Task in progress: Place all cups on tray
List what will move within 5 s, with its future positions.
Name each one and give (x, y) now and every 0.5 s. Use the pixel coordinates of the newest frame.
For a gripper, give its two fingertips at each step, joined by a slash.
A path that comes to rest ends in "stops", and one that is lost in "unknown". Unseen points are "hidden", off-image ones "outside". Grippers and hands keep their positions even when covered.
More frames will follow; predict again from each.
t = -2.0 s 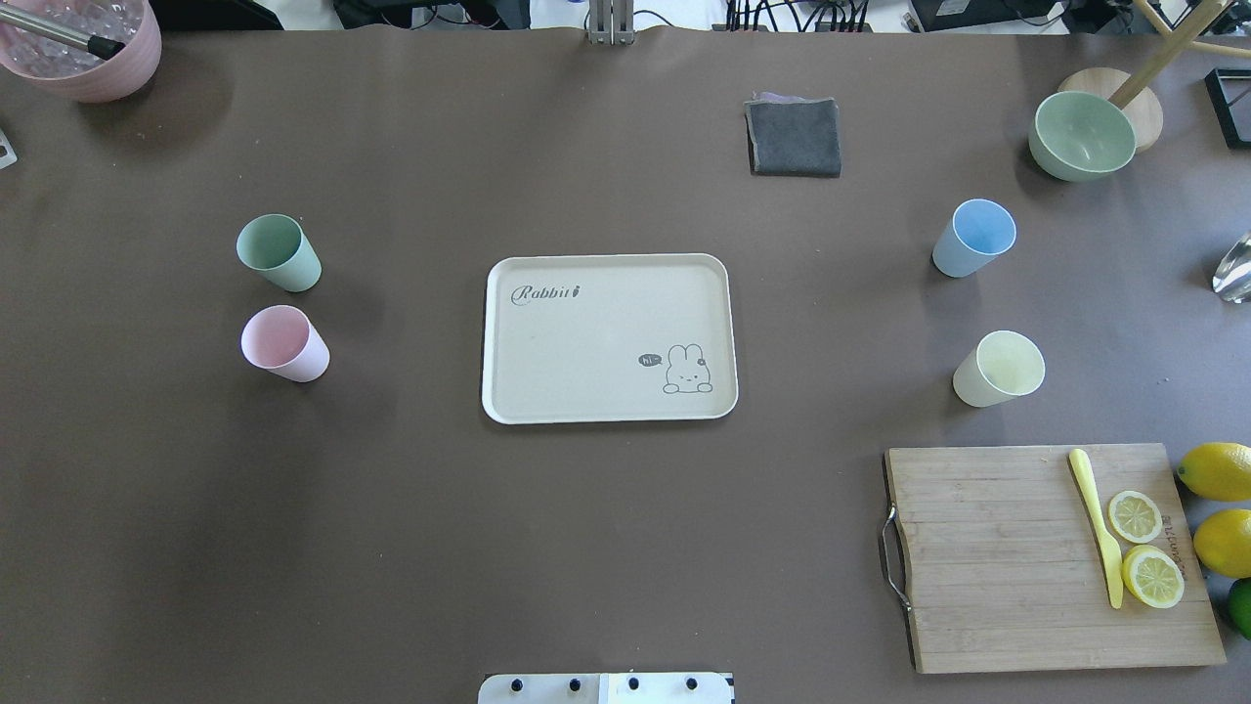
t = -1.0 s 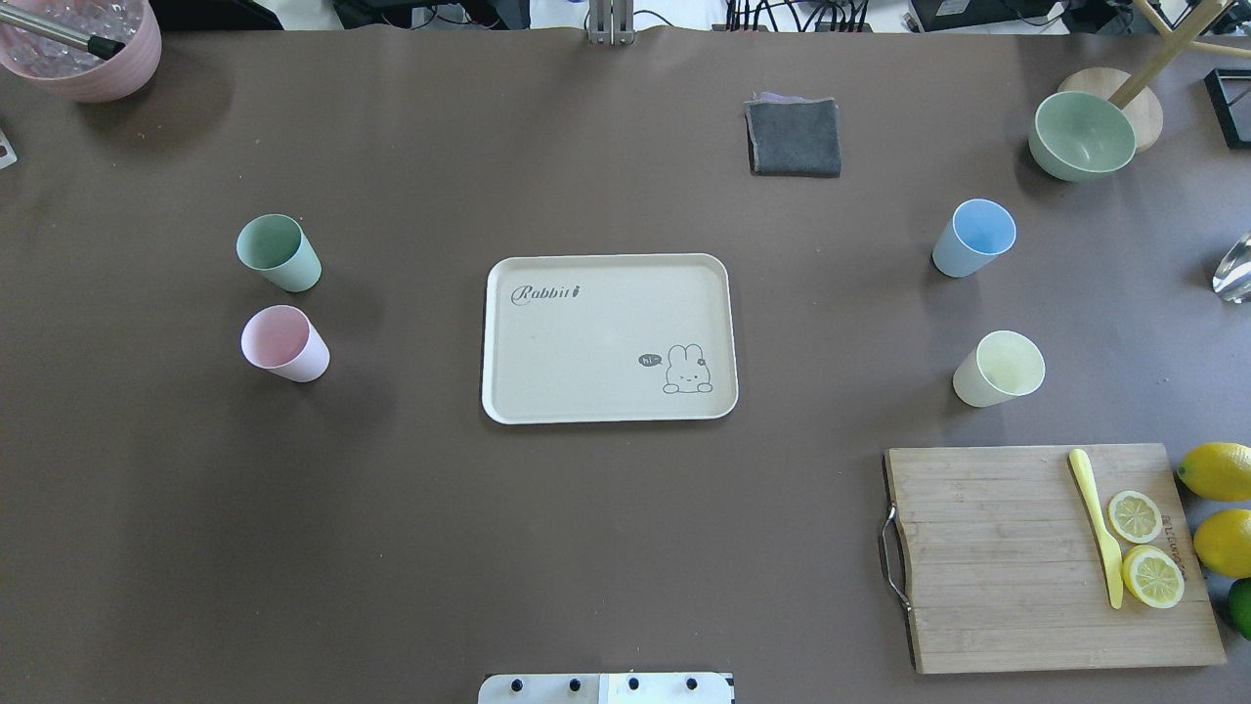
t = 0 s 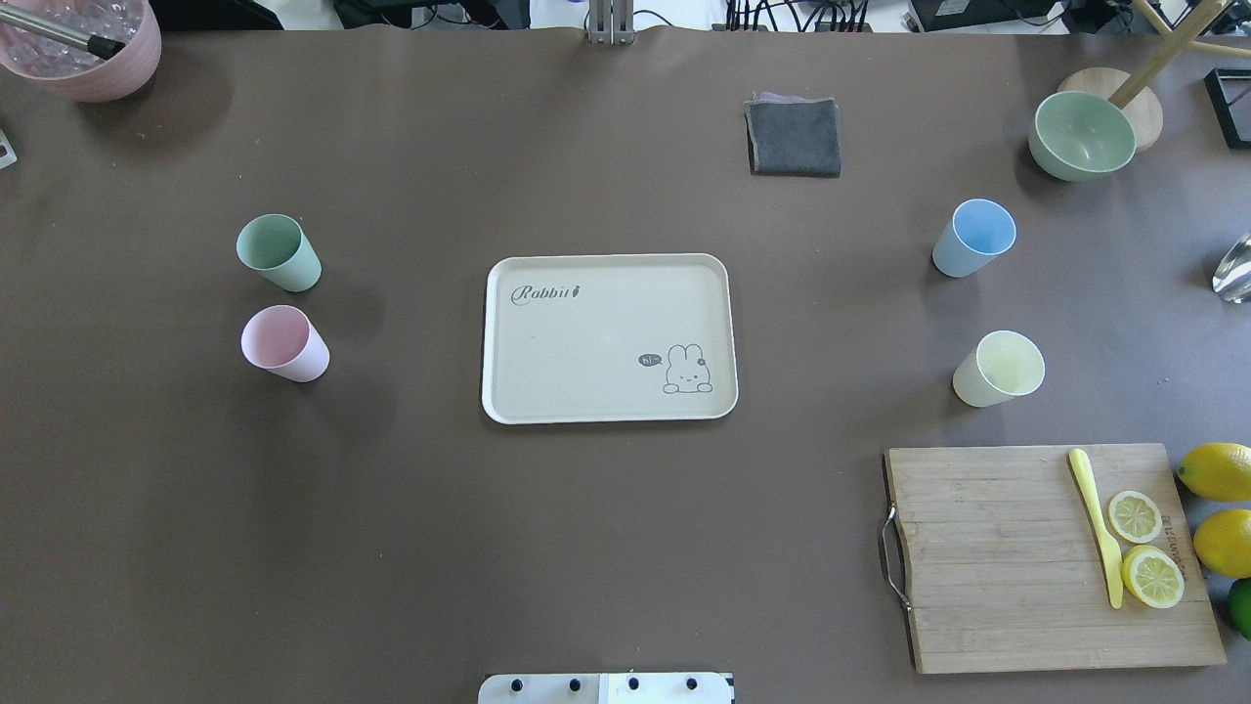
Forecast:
green cup: (279, 252) (279, 252) (281, 253) (285, 254) (313, 249) (372, 242) (487, 255) (524, 270) stops
robot's left gripper: outside (60, 165)/(120, 190) (171, 202)/(235, 221) (220, 232)/(268, 246) (281, 261)/(283, 261) (355, 235)/(357, 236) (466, 255)/(468, 255) (498, 270)/(500, 271) (469, 243)/(514, 249) (348, 168)/(419, 183) (297, 151)/(369, 169)
robot's right gripper: outside (1211, 199)/outside (1134, 217)/(1221, 219) (1129, 219)/(1215, 221) (1125, 217)/(1210, 218) (1125, 219)/(1210, 220) (1126, 222)/(1210, 223) (1126, 223)/(1210, 225) (1108, 212)/(1191, 214) (1053, 189)/(1128, 193) (999, 215)/(1066, 218)

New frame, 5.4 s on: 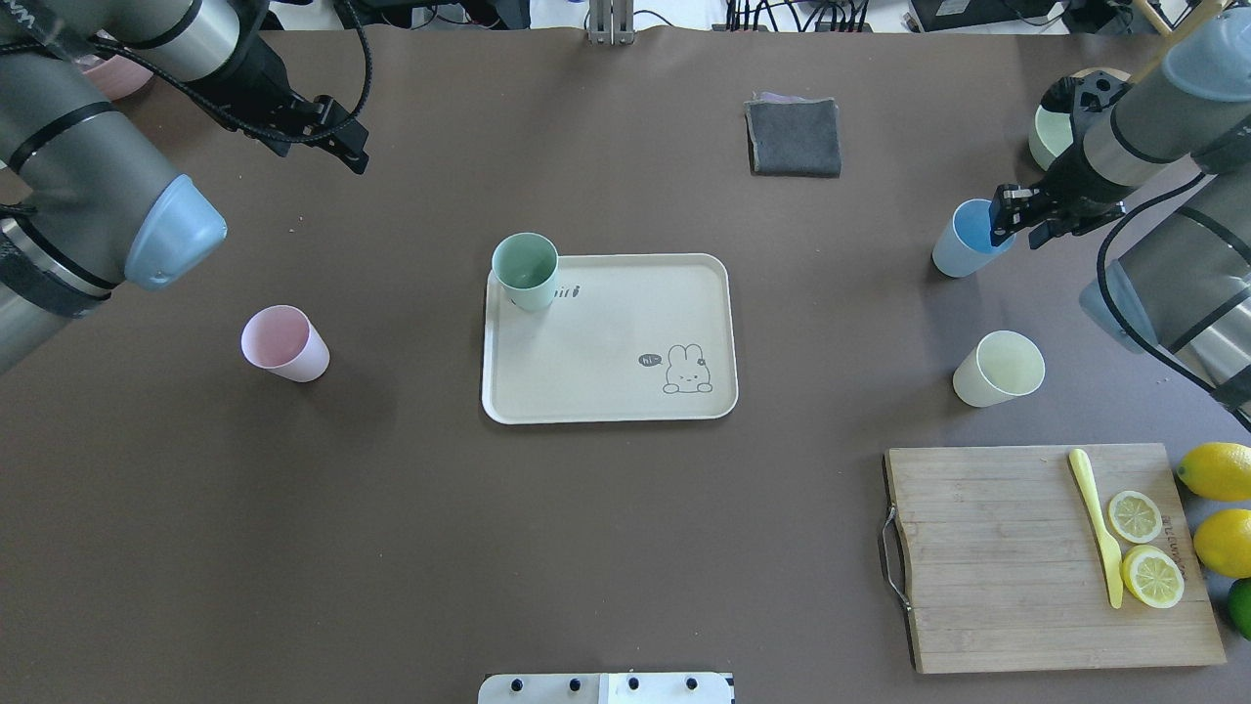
blue cup: (973, 237) (955, 233) (899, 203) (793, 207) (707, 256) (693, 274) stops
pink cup: (285, 344) (285, 344) (285, 344) (285, 344) (285, 344) (285, 344) (285, 344) (298, 355) (350, 346) (435, 341) (509, 360)
robot's left gripper: (289, 147)/(360, 165) (251, 151)/(324, 167) (191, 192)/(266, 208) (192, 249)/(265, 269) (208, 267)/(280, 287) (208, 275)/(280, 295) (203, 313)/(271, 332) (257, 355)/(281, 360) (307, 342)/(311, 342) (409, 344)/(413, 345) (478, 359)/(482, 360)
robot's right gripper: (991, 240)/(1033, 242) (983, 249)/(988, 250) (896, 208)/(900, 209) (787, 219)/(790, 220) (721, 272)/(725, 274) (689, 272)/(731, 291) (705, 213)/(776, 247) (857, 201)/(936, 224) (986, 239)/(1067, 253) (1062, 306)/(1139, 317) (1067, 315)/(1144, 326)

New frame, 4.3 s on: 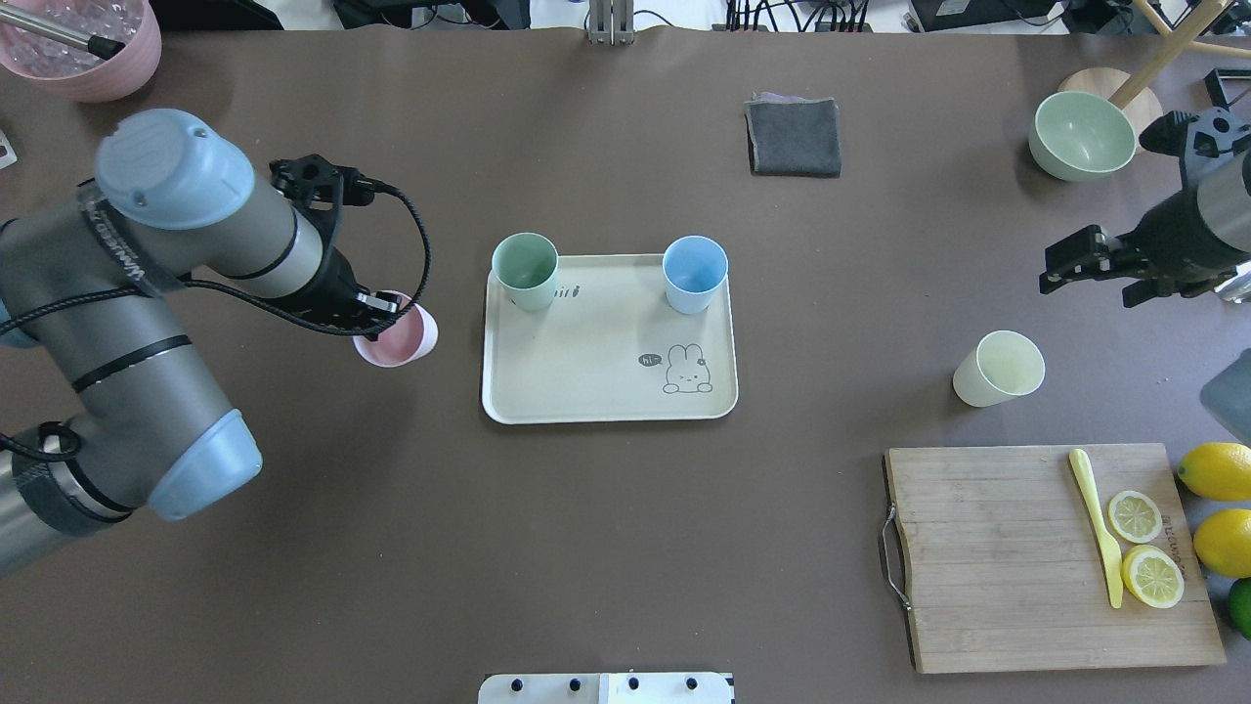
pink cup: (395, 330) (489, 356) (522, 360) stops
pale yellow cup: (999, 368) (999, 368) (999, 368) (999, 368) (999, 368) (978, 357) (948, 342) (825, 329) (725, 345) (699, 352) (702, 354)
robot's left gripper: (360, 329)/(364, 330) (461, 357)/(465, 357) (484, 357)/(497, 359) (443, 304)/(509, 313) (382, 242)/(462, 254) (343, 227)/(423, 243) (292, 203)/(370, 225) (201, 176)/(272, 210) (138, 163)/(207, 202) (123, 157)/(193, 196) outside/(63, 169)
robot's right gripper: (1039, 284)/(1117, 296) (1069, 313)/(1146, 325) (1059, 321)/(1136, 331) (1041, 341)/(1118, 349) (1022, 366)/(1090, 371) (1026, 380)/(1034, 381) (951, 340)/(955, 340) (813, 347)/(817, 348) (731, 357)/(735, 358) (704, 340)/(745, 352) (766, 264)/(845, 283)

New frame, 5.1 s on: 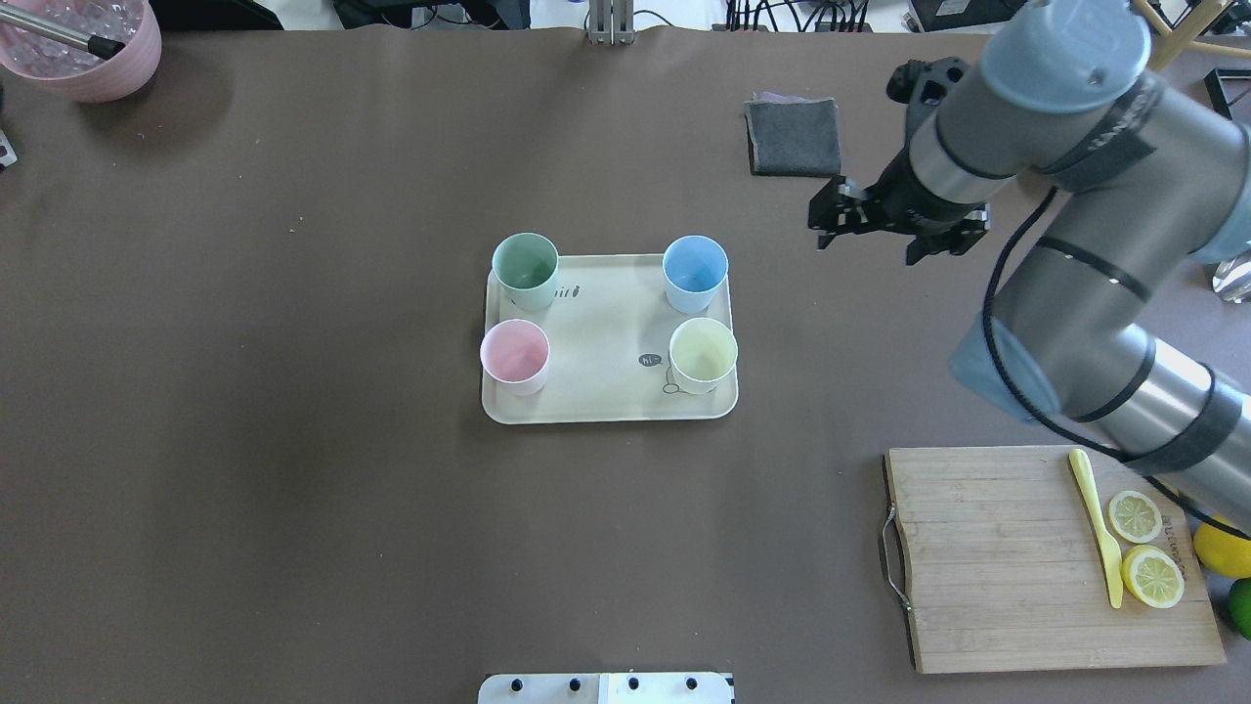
robot's right gripper: (819, 245)/(899, 260) (1059, 196)/(1142, 200) outside outside outside outside stops

